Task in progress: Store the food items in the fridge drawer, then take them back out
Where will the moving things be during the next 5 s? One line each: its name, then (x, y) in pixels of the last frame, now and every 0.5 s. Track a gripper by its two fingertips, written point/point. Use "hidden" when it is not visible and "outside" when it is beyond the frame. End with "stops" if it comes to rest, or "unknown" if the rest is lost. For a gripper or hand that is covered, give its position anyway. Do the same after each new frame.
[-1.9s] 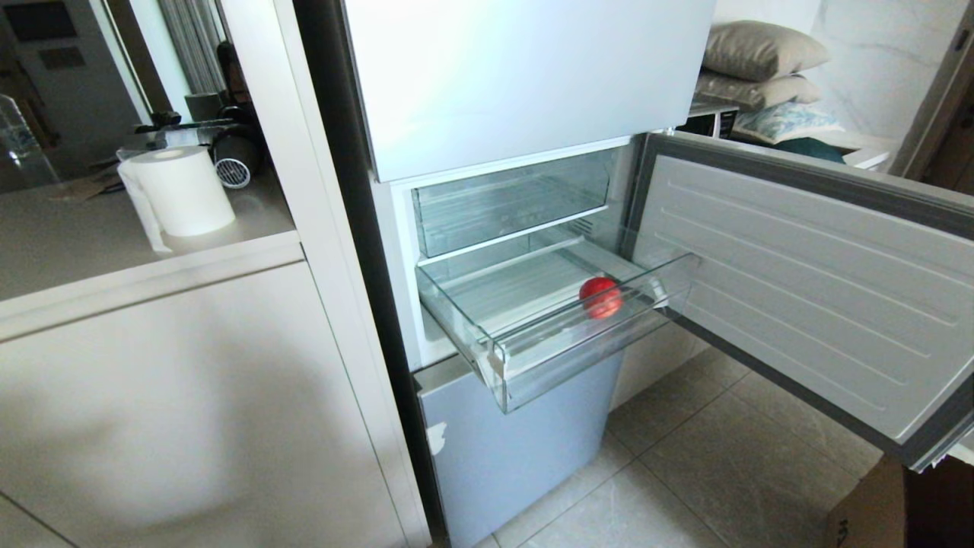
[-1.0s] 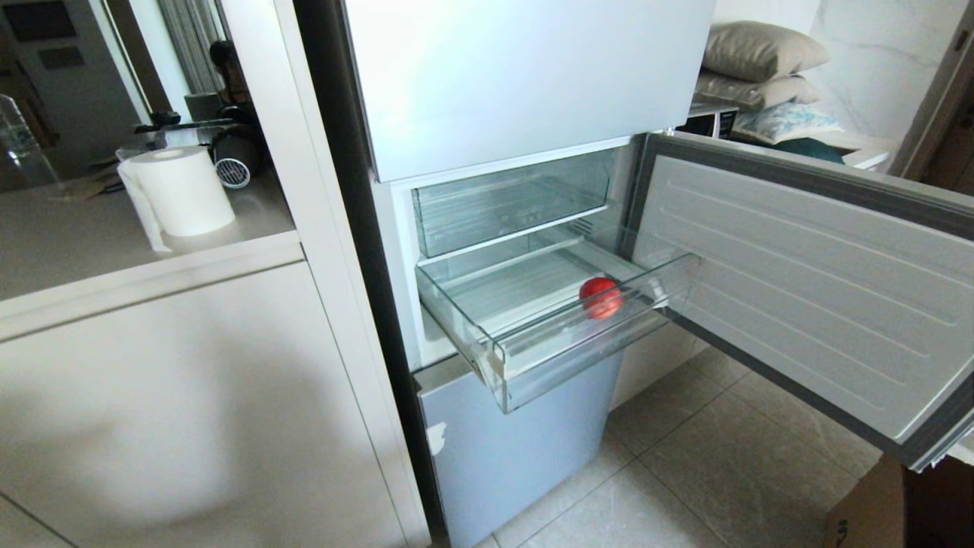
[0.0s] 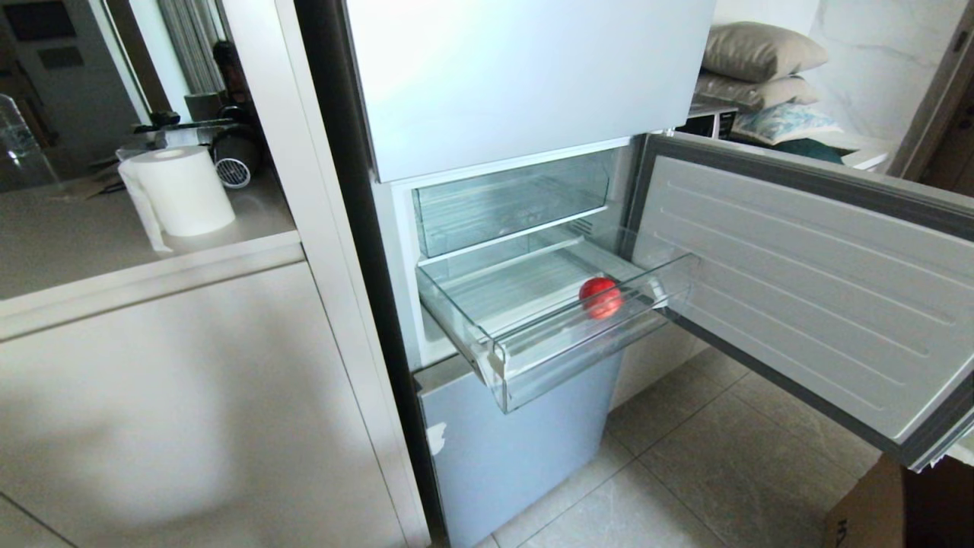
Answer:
red pomegranate: (601, 297) (601, 297) (601, 297) (601, 297) (605, 306) (613, 329) (616, 336) (616, 336) (613, 348) (610, 361) (609, 368)
clear plastic fridge drawer: (549, 309) (549, 309) (549, 309) (549, 309) (550, 320) (553, 347) (554, 356) (554, 356) (552, 367) (550, 379) (549, 387)
robot's right gripper: outside outside (904, 438)/(906, 438) (798, 404)/(799, 405) (797, 358)/(799, 358) (783, 350)/(785, 350) (738, 320)/(740, 320) (715, 333)/(717, 332) (703, 321)/(704, 321) (702, 336)/(703, 336) (704, 337)/(706, 337)

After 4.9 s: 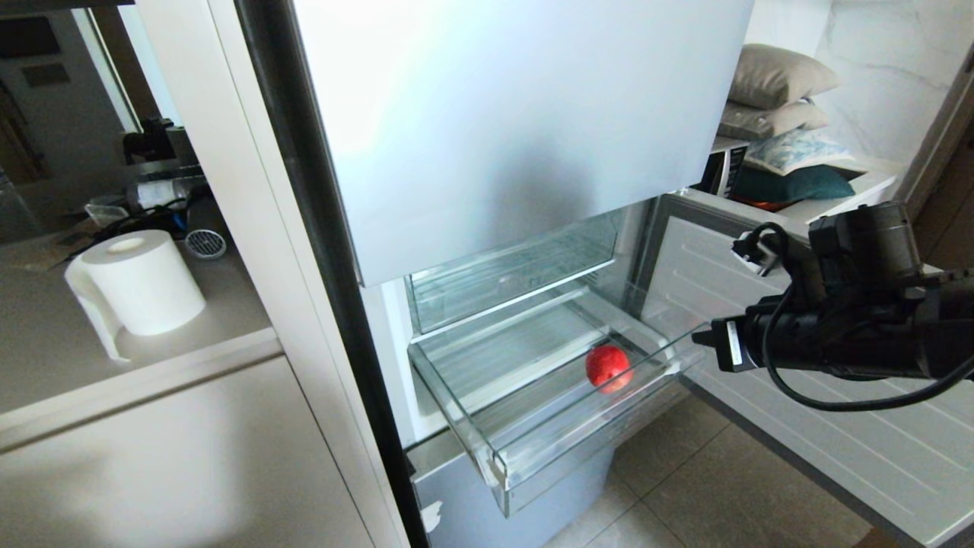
robot's right gripper: (699, 337)/(701, 337) (690, 326)/(691, 326) (659, 329)/(660, 328) (627, 319)/(648, 315) (602, 336)/(642, 330) (588, 346)/(637, 341) (580, 353)/(633, 349) (584, 357)/(638, 351) (584, 365)/(638, 357) (581, 369)/(636, 361) (590, 366)/(627, 361)

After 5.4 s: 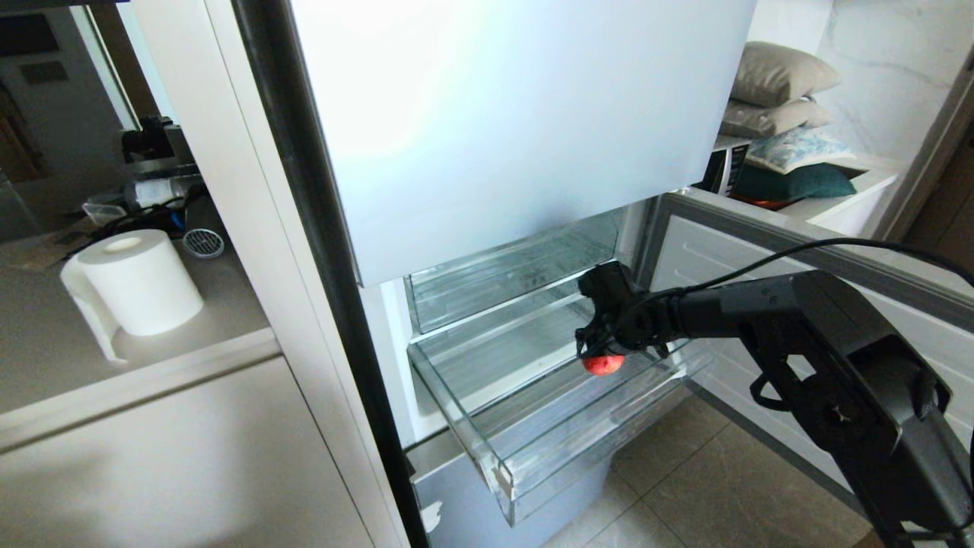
red pomegranate: (603, 353) (601, 319) (628, 291) (701, 283) (762, 283) hidden hidden hidden hidden (944, 340) (881, 347)
clear plastic fridge drawer: (555, 393) (555, 393) (555, 393) (521, 393) (428, 402) (311, 422) (290, 428) stops
robot's right gripper: (583, 346)/(618, 342) (578, 315)/(614, 313) (599, 280)/(642, 278) (660, 278)/(716, 272) (796, 256)/(876, 247) outside outside outside outside (932, 329)/outside (866, 339)/(912, 353)

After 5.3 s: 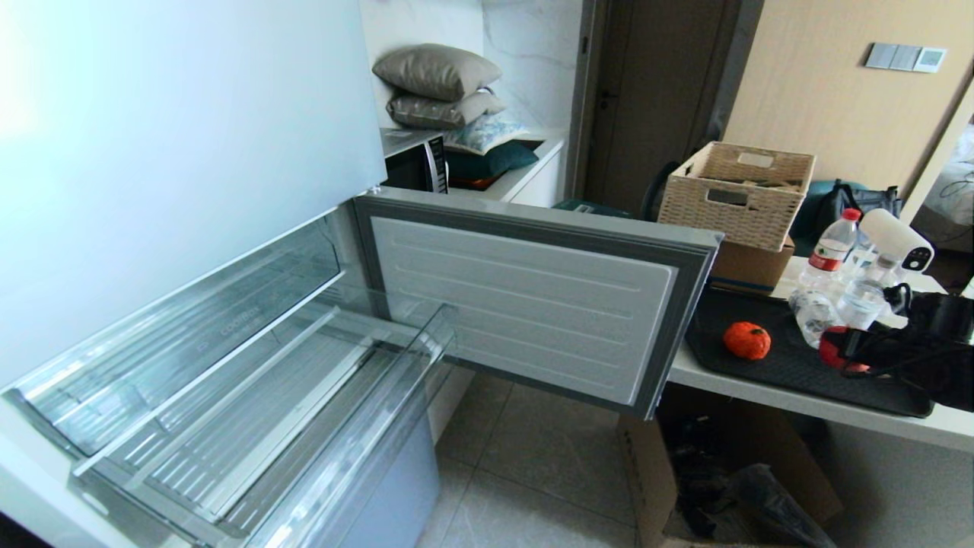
red pomegranate: (848, 350) (820, 352) (812, 354) (816, 358) (797, 342) (797, 343) (799, 347) (798, 347) (798, 347) (824, 357) (892, 386)
clear plastic fridge drawer: (285, 429) (285, 429) (285, 429) (285, 429) (285, 429) (285, 429) (285, 429) (285, 429) (285, 429) (305, 424) (359, 412)
robot's right gripper: (829, 336)/(871, 346) (795, 333)/(834, 342) (795, 343)/(834, 352) (797, 342)/(848, 354) (810, 326)/(869, 342) (864, 320)/(911, 332) (922, 420)/(925, 420) outside outside outside outside

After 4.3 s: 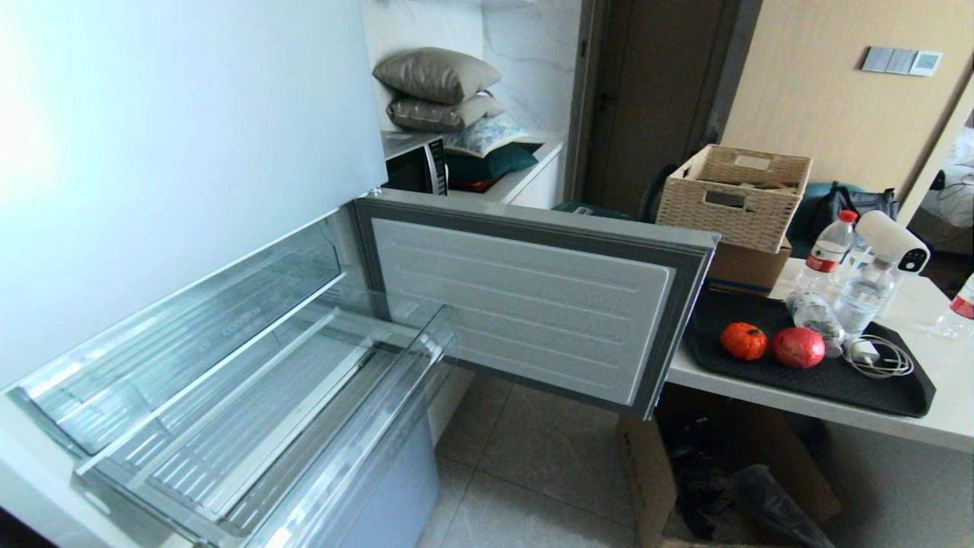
red pomegranate: (799, 347) (854, 368) (972, 434) hidden hidden hidden hidden hidden hidden hidden hidden
clear plastic fridge drawer: (285, 429) (328, 419) (428, 399) (518, 393) (524, 393) (524, 393) (524, 393) (521, 390) (517, 387) (512, 382) (498, 365)
robot's right gripper: outside outside outside outside outside outside (849, 492)/(851, 492) (724, 446)/(725, 446) (658, 412)/(660, 412) (600, 366)/(601, 366) (548, 327)/(549, 326)

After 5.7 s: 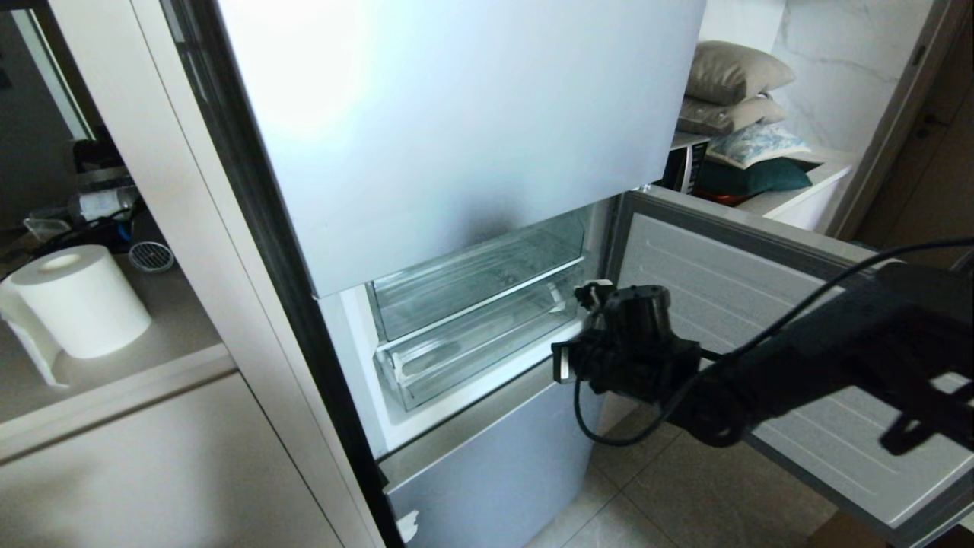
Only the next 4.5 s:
clear plastic fridge drawer: (478, 339) (478, 339) (478, 339) (478, 339) (479, 337) (483, 314) (486, 297) stops
robot's right gripper: (556, 345)/(557, 345) (741, 368)/(743, 368) outside outside outside outside outside outside outside outside

